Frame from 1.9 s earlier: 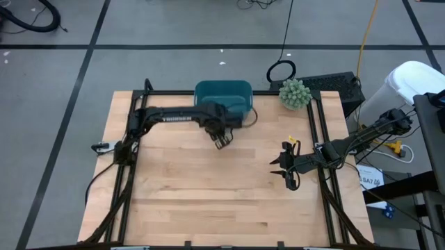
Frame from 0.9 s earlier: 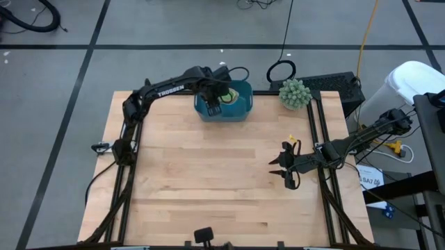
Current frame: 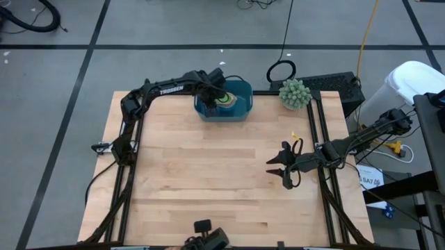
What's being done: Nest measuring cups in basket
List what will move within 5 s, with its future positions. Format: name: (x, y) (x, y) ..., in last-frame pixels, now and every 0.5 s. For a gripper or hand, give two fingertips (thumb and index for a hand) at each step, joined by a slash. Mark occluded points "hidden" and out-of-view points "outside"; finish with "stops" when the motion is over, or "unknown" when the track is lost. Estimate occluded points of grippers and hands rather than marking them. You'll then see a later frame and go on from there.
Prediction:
human hand: outside outside outside outside outside (182, 248)/(193, 238) (183, 248)/(193, 236) (183, 247)/(193, 233) (187, 248)/(196, 234) (197, 249)/(202, 242) outside
robot's left gripper: (212, 102)/(213, 107) (215, 104)/(216, 109) (214, 105)/(215, 110) (214, 105)/(215, 110) (213, 104)/(214, 110) (214, 104)/(215, 110) (214, 105)/(215, 111) (213, 102)/(215, 112) (214, 99)/(216, 111) (224, 97)/(225, 109) (214, 115)/(214, 126)
robot's right gripper: (266, 170)/(266, 163) (266, 170)/(266, 163) (266, 170)/(266, 163) (266, 170)/(266, 163) (266, 170)/(266, 163) (266, 170)/(266, 163) (266, 170)/(266, 163) (266, 170)/(266, 163) (266, 170)/(266, 163) (266, 169)/(266, 161) (282, 159)/(282, 152)

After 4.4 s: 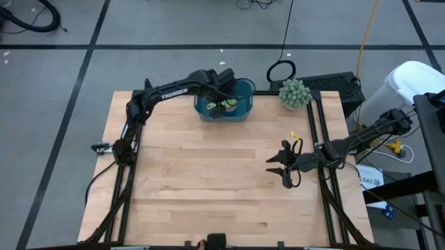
robot's left gripper: (220, 97)/(222, 109) (220, 109)/(220, 120) (196, 135)/(197, 142) (192, 148)/(192, 149) (189, 139)/(189, 139) (191, 135)/(191, 135) (190, 131)/(190, 131) (182, 123)/(182, 123) (169, 119)/(169, 119) (130, 120)/(130, 120) (130, 111)/(130, 111)
robot's right gripper: (266, 169)/(266, 162) (279, 161)/(278, 153) (284, 155)/(285, 148) (285, 153)/(286, 148) (291, 143)/(291, 143) (281, 144)/(281, 144) (280, 142)/(280, 142) (283, 139)/(283, 139) (315, 134)/(315, 134) (342, 138)/(342, 138) (338, 135)/(338, 135)

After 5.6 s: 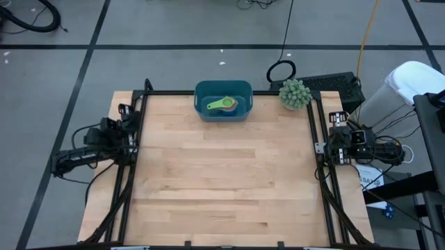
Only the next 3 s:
robot's left gripper: (141, 113)/(141, 113) (150, 118)/(150, 118) (174, 137)/(174, 137) (178, 142)/(178, 143) stops
robot's right gripper: (333, 134)/(333, 134) (324, 136)/(324, 136) (281, 144)/(281, 144) stops

